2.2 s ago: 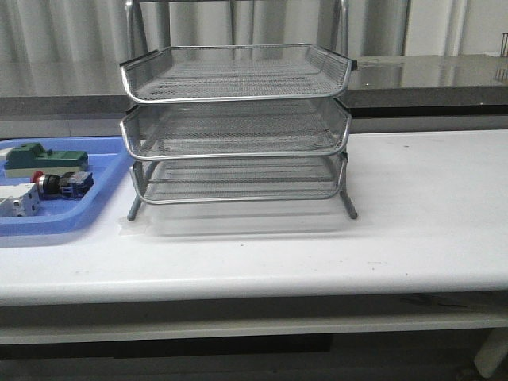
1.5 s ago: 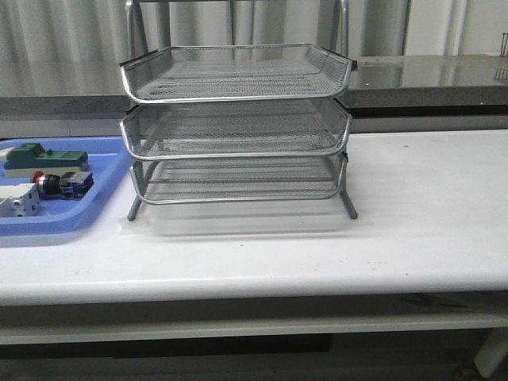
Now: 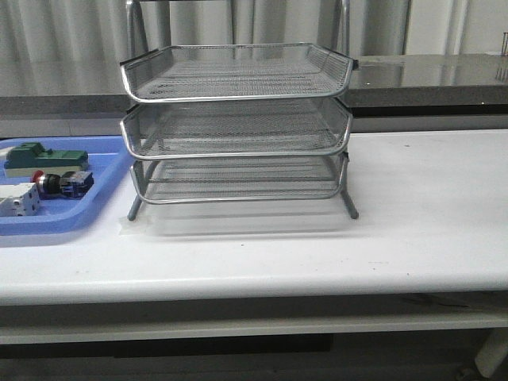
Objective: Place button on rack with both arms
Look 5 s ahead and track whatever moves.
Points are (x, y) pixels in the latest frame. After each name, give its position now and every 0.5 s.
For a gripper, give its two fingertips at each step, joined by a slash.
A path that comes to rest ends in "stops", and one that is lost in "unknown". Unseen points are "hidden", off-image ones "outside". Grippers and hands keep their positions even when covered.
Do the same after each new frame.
silver mesh rack tray: (236, 129) (236, 129) (236, 129) (236, 129) (236, 129) (236, 129) (234, 128) (232, 136) (231, 145) (232, 154) (232, 158)
robot's right gripper: outside outside (442, 75)/(482, 110) (365, 109)/(390, 142) (329, 112)/(349, 143) (317, 128)/(334, 155) (322, 140)/(327, 147) (322, 165)/(327, 171) (342, 192)/(348, 199) (334, 180)/(363, 216) (381, 160)/(425, 189)

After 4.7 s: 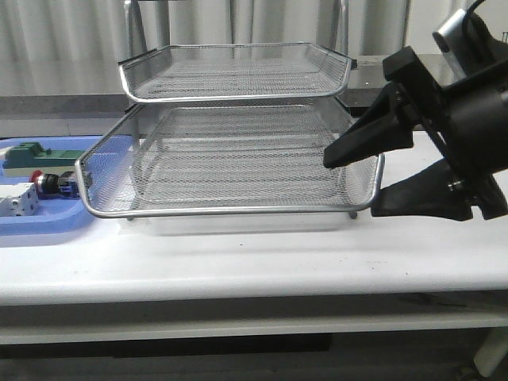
robot's right gripper: (335, 162)/(368, 202) (432, 124)/(481, 150) outside outside stops

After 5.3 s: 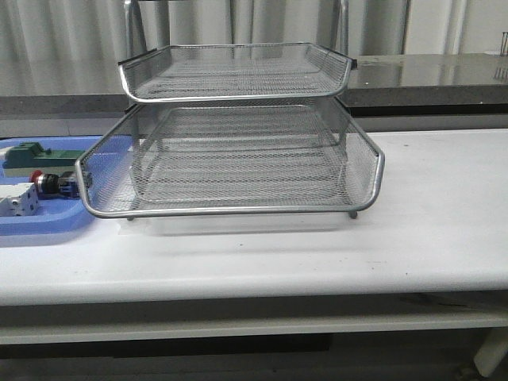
red-capped push button: (63, 184) (63, 184) (63, 184) (63, 184) (63, 184) (63, 184) (63, 184) (62, 180) (61, 174) (59, 168) (58, 139)
robot's left gripper: outside (16, 62)/(48, 82) (54, 120)/(75, 142) (65, 140)/(82, 163) (67, 140)/(83, 164) (73, 159)/(89, 183) (75, 155)/(89, 180) (79, 178)/(93, 203) (82, 184)/(92, 202) (83, 187)/(90, 200) (82, 143)/(91, 153)

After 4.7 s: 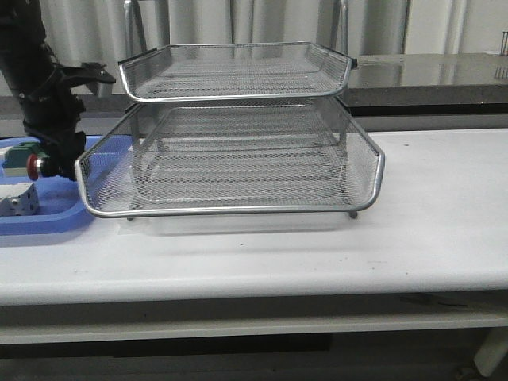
red-capped push button: (59, 166) (58, 121) (42, 64) (14, 45) (101, 90) (188, 135) (217, 154) (223, 168) stops
robot's left gripper: (82, 173)/(90, 185) (78, 126)/(87, 136) (57, 68)/(71, 76) (31, 51)/(47, 55) (153, 48)/(168, 54) (234, 142)/(248, 152) (235, 148)/(257, 164) (230, 152)/(254, 170) (230, 141)/(256, 160) (197, 26)/(232, 34) outside

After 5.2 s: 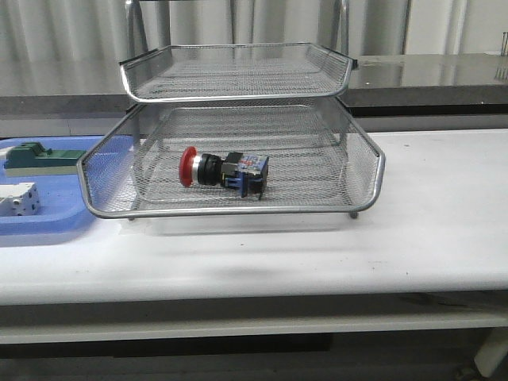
robot's right gripper: outside outside outside outside outside outside outside outside (467, 149)/(467, 149) (301, 235)/(301, 235) (248, 270)/(248, 270)

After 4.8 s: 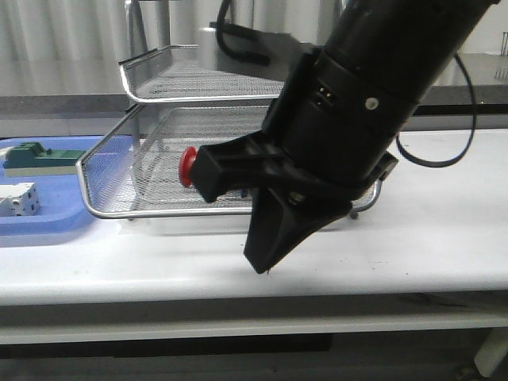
red-capped push button: (224, 171) (224, 171) (228, 163) (232, 150) (232, 131) (231, 127) stops
silver mesh rack tray: (232, 158) (232, 158) (235, 152) (236, 142) (236, 130) stops
robot's right gripper: (255, 261)/(255, 261) (252, 271)/(252, 271) (255, 232)/(255, 232) (284, 207)/(284, 207) (272, 178)/(272, 178) (281, 171)/(281, 171) (321, 136)/(322, 136) (487, 52)/(487, 52) outside stops

